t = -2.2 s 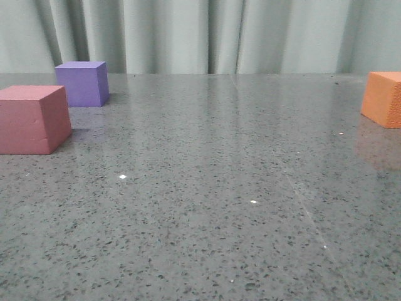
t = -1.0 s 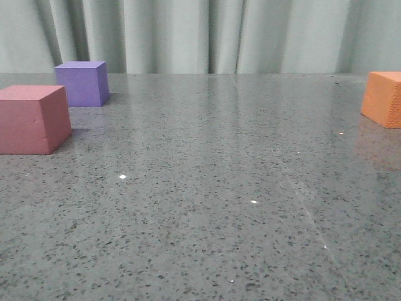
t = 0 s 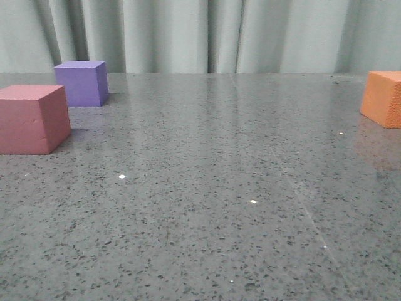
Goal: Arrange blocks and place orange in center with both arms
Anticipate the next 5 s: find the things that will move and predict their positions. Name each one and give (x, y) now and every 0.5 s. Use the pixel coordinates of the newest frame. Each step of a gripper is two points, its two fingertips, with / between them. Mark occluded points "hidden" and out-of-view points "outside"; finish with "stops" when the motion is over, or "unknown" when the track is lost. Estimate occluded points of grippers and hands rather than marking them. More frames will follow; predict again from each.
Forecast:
orange foam block: (387, 100) (387, 100) (387, 100) (387, 100) (387, 100) (383, 91) (278, 32) (209, 68) (190, 87) (186, 98) (186, 98)
robot's right gripper: outside outside outside (385, 64)/outside (378, 106)/outside (372, 98)/outside (261, 34)/(295, 42) (186, 75)/(221, 78) (172, 94)/(207, 97) (164, 91)/(211, 94) outside

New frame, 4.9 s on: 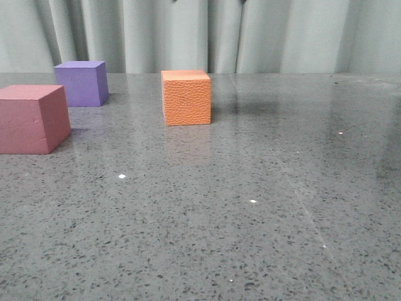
robot's right gripper: outside/(240, 2) outside outside outside outside outside outside outside stops

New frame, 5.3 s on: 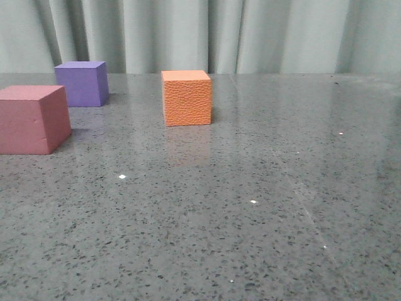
orange foam block: (186, 98) (186, 98) (186, 98) (186, 98) (186, 98) (186, 98) (186, 98) (186, 98) (183, 93) (155, 40) (61, 24)
robot's left gripper: outside outside outside outside (154, 15)/(205, 8) (155, 32)/(206, 25) (152, 65)/(202, 62) (155, 88)/(203, 86) (170, 95)/(200, 93) (140, 39)/(170, 41) (48, 5)/(85, 13)

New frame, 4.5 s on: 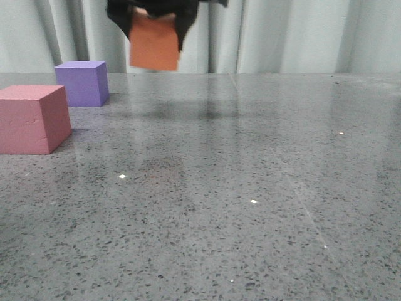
orange foam block: (155, 40) (61, 24) (31, 17) (46, 48) (54, 68) (58, 83) (61, 97) (58, 96) stops
robot's left gripper: (140, 39)/(170, 41) (48, 5)/(85, 13) (2, 7)/(39, 8) (37, 46)/(69, 46) (52, 82)/(82, 83) (53, 97)/(83, 98) (51, 98)/(81, 100) (23, 97)/(75, 105) outside outside outside

